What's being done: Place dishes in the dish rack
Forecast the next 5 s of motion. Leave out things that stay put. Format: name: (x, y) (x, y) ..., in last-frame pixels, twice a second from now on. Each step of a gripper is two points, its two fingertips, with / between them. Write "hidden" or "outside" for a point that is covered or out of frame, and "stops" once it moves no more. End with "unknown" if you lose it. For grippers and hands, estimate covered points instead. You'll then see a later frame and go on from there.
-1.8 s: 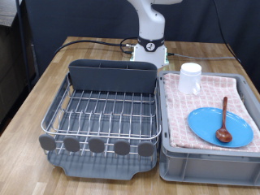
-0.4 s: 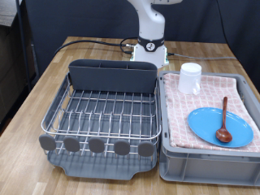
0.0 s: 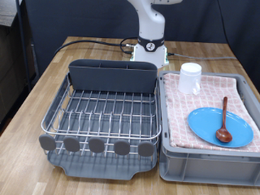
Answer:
gripper: outside (210, 2)/(243, 6) (214, 25)/(247, 30) (224, 45)/(257, 51) (229, 67)/outside (223, 87)/(254, 92) (216, 99)/(247, 104) (213, 107)/(242, 113) (209, 113)/(238, 118) (211, 115)/(233, 119) (220, 116)/(224, 117)

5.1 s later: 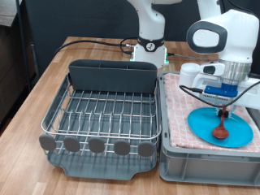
brown wooden spoon: (222, 120) (229, 104) (217, 85) (198, 76) (179, 63) (168, 58) (154, 51) (144, 45) (141, 47) (138, 48) (134, 53)
gripper: (221, 116)/(224, 117) (227, 100)/(231, 101) (222, 80)/(225, 81) (210, 73)/(213, 73) (186, 63)/(188, 64) (177, 59)/(178, 60) (161, 52)/(161, 53) (149, 45)/(149, 46) (147, 47)/(147, 48) (144, 48)/(144, 49) (141, 51)/(141, 52)

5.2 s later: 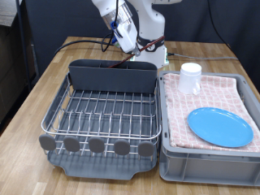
brown wooden spoon: (133, 55) (127, 65) (124, 69) stops
gripper: (139, 54)/(139, 55) (134, 58)/(133, 62) (128, 53)/(127, 62) (138, 37)/(140, 46) (159, 30)/(174, 38) (162, 31)/(180, 39) (176, 36)/(198, 47) (194, 46)/(215, 58) (201, 67)/(226, 75) (195, 90)/(218, 95) (195, 91)/(218, 94)

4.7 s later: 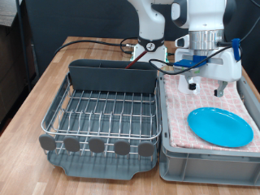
blue plate: (220, 127) (220, 127) (220, 127) (220, 127) (220, 127) (220, 127) (220, 127) (223, 128) (229, 129) (229, 129) (221, 125)
gripper: (194, 90)/(216, 96) (192, 92)/(215, 94) (185, 94)/(210, 94) (187, 97)/(211, 95) (189, 104)/(214, 103) (191, 110)/(216, 109) (193, 113)/(218, 113) (194, 113)/(216, 113) (201, 113)/(207, 113) (203, 113)/(204, 113) (197, 110)/(198, 110)

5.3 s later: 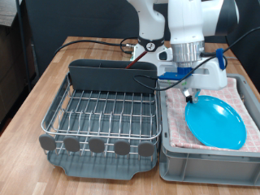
blue plate: (216, 123) (200, 112) (181, 89) (164, 76) (133, 61) (110, 52) (101, 54) (93, 59) (86, 68) (87, 79) (89, 85)
gripper: (191, 102)/(192, 102) (179, 89)/(180, 89) (166, 64)/(166, 64) (157, 54)/(157, 54) (121, 32)/(122, 33) (102, 24)/(102, 25) (92, 21)/(93, 22) (83, 28)/(84, 29) (76, 39)/(77, 39) (78, 52)/(78, 53) (80, 59)/(81, 60)

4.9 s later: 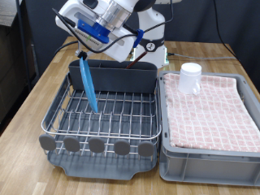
blue plate: (89, 84) (91, 90) (90, 95) (87, 101) (88, 104) stops
gripper: (80, 58)/(80, 58) (82, 65)/(83, 66) (83, 70)/(84, 70) (84, 72)/(86, 72) (80, 66)/(94, 73) (83, 52)/(113, 60) (93, 35)/(126, 40) (136, 27)/(169, 28) (144, 31)/(176, 31) (170, 36)/(198, 34) (184, 37)/(211, 35)

